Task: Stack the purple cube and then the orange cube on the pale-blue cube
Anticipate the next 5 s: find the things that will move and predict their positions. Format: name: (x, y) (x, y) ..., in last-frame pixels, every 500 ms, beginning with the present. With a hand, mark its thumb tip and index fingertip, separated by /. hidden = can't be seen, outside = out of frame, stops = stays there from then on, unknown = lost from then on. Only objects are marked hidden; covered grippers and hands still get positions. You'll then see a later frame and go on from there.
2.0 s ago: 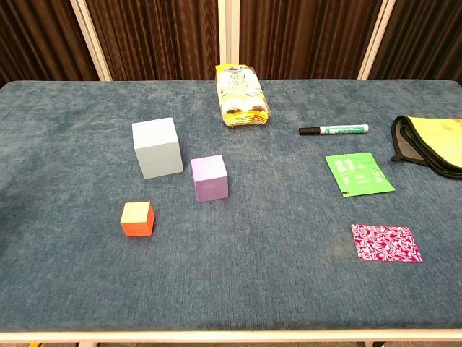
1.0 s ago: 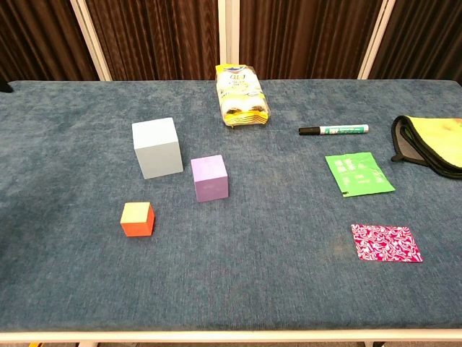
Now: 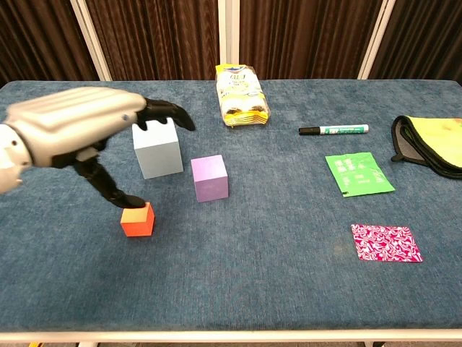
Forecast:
purple cube: (210, 178) (210, 178) (210, 178) (210, 178) (210, 178) (210, 179) (210, 178) (207, 155) (191, 121) (169, 100) (153, 107)
five-fingered robot hand: (143, 204)/(192, 129) (187, 210)/(236, 142) (206, 205)/(252, 143) (206, 199)/(245, 142) (203, 195)/(243, 141) (200, 194)/(239, 143) (202, 194)/(240, 142) (198, 171)/(238, 116) (179, 135)/(224, 82) (157, 110)/(200, 66) (142, 116)/(180, 74)

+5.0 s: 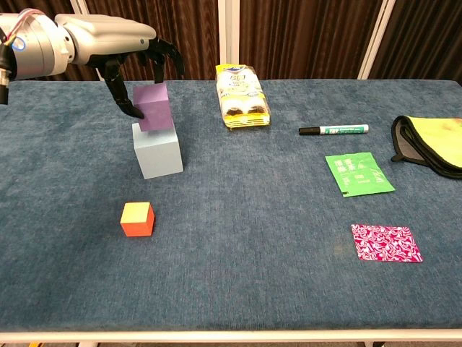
purple cube: (153, 107) (151, 114) (149, 116) stops
five-fingered robot hand: (142, 116)/(180, 74) (141, 123)/(179, 80) (139, 125)/(175, 82) (144, 127)/(179, 84) (142, 130)/(179, 82) (121, 121)/(161, 65) (26, 130)/(69, 78) (0, 210)/(42, 150) (89, 239)/(134, 187) (113, 237)/(152, 188) (121, 239)/(157, 190)

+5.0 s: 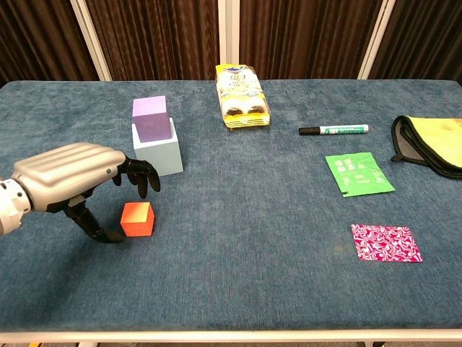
orange cube: (137, 219) (137, 219) (136, 217) (115, 198) (72, 125) (95, 76) (133, 88) (144, 89) (148, 92) (147, 96) (147, 96)
five-fingered robot hand: (121, 239)/(157, 190) (128, 236)/(160, 190) (129, 230)/(156, 191) (107, 211)/(134, 174) (65, 137)/(90, 100) (90, 86)/(111, 52) (128, 96)/(149, 64) (139, 97)/(159, 66) (144, 100)/(163, 72) (143, 106)/(162, 78) (126, 107)/(155, 58)

